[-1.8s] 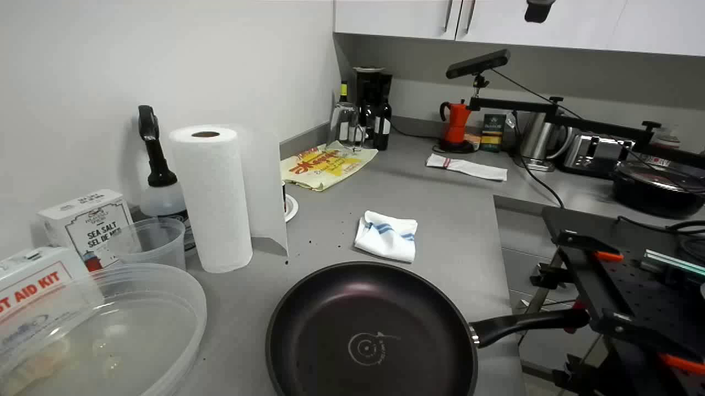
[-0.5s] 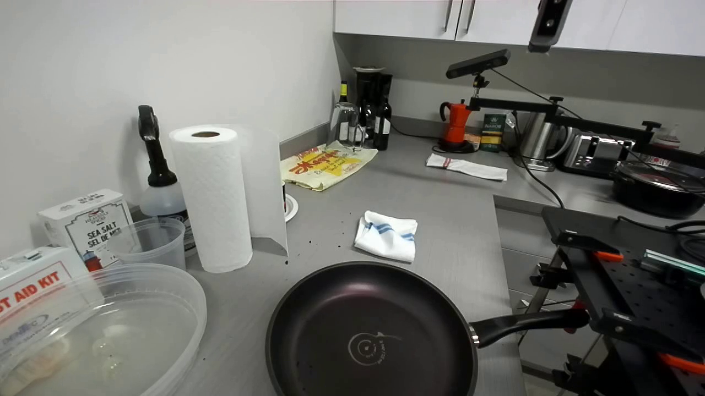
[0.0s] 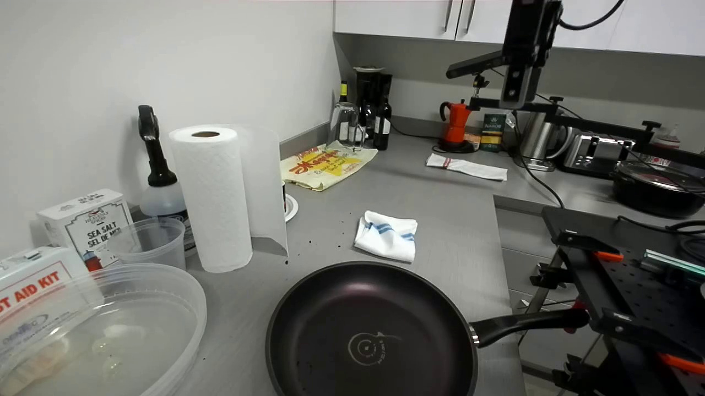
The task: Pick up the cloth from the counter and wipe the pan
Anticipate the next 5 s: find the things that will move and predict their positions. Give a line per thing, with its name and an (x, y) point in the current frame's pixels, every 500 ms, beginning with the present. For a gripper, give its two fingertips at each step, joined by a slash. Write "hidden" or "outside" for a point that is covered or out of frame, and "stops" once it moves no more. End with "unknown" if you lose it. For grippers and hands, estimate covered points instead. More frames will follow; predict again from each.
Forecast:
gripper: (520, 101)/(507, 108) (480, 148)/(446, 158) (432, 159)/(391, 163) (413, 167)/(375, 170) (416, 183)/(382, 188) (415, 202)/(381, 207) (419, 218)/(386, 223) (411, 230)/(379, 236) (403, 233)/(372, 238) (406, 231)/(376, 237) (407, 235)/(380, 241)

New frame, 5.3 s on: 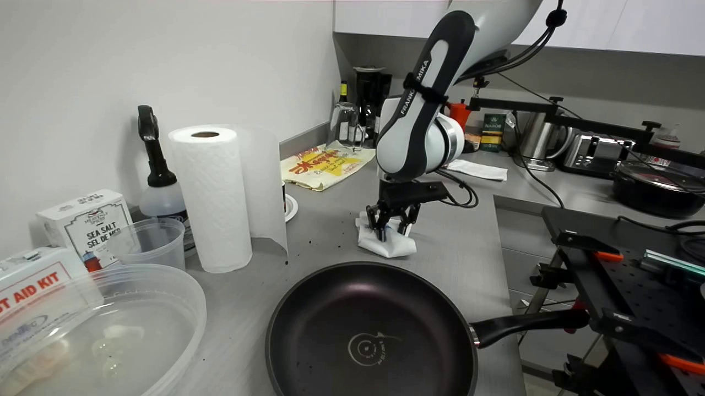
white cloth with blue stripes: (386, 235) (387, 235) (387, 235) (378, 242) (375, 245) (370, 236) (355, 208) (353, 194) (379, 207) (406, 236) (415, 258)
gripper: (400, 237)/(383, 240) (392, 238)/(387, 239) (392, 238)/(386, 240) (382, 246)/(376, 247) (380, 249)/(376, 250) (379, 246)/(375, 247) (361, 211)/(356, 212) (350, 185)/(345, 185) (380, 200)/(375, 201) (418, 231)/(413, 233) (419, 258)/(415, 261)

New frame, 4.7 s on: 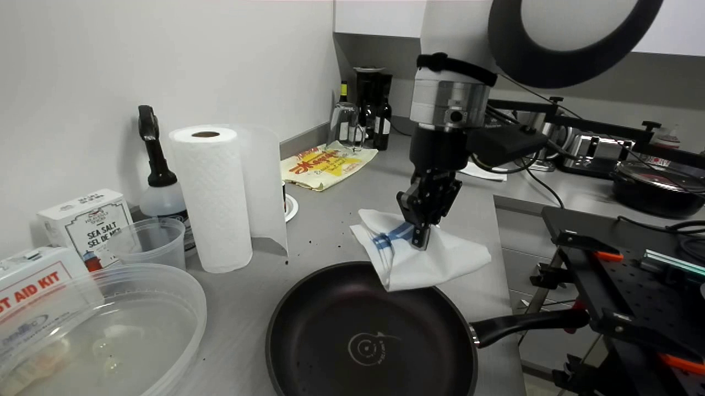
white cloth with blue stripes: (419, 252) (411, 263) (404, 274) (403, 280) (408, 286) (399, 299) (388, 295) (378, 277) (381, 280) (384, 286) (387, 301)
gripper: (422, 245)/(418, 247) (414, 266)/(410, 270) (406, 270)/(403, 274) (408, 274)/(404, 278) (413, 278)/(409, 283) (404, 294)/(401, 298) (392, 293)/(389, 297) (382, 272)/(379, 276) (384, 271)/(380, 274) (391, 283)/(387, 286) (393, 301)/(389, 305)

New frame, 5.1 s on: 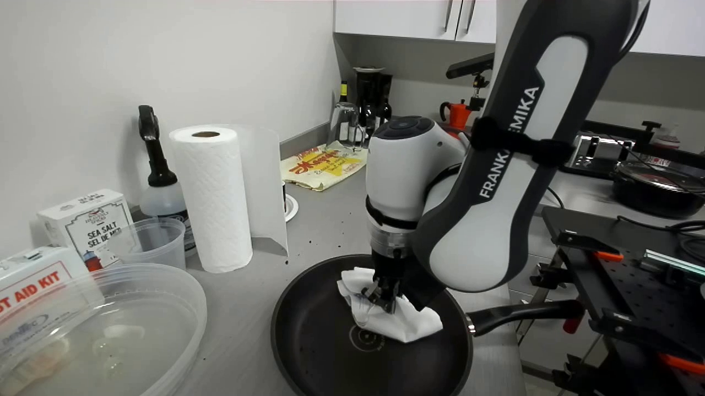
white cloth with blue stripes: (388, 306) (389, 343) (388, 375) (382, 388) (356, 387) (322, 348) (333, 256) (366, 187) (389, 183) (400, 204) (402, 220)
gripper: (393, 306)/(389, 310) (395, 340)/(390, 344) (398, 380)/(392, 385) (394, 395)/outside outside (330, 360)/(322, 363) (331, 245)/(325, 246) (372, 176)/(367, 177) (395, 178)/(390, 178) (407, 208)/(402, 208) (408, 224)/(403, 224)

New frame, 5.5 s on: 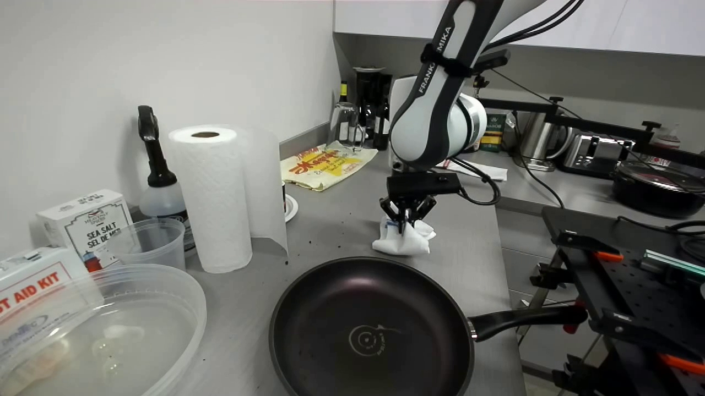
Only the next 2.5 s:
gripper: (408, 233)/(403, 233) (411, 237)/(400, 238) (420, 232)/(390, 235) (430, 208)/(394, 215) (445, 185)/(416, 198) (446, 186)/(417, 199)

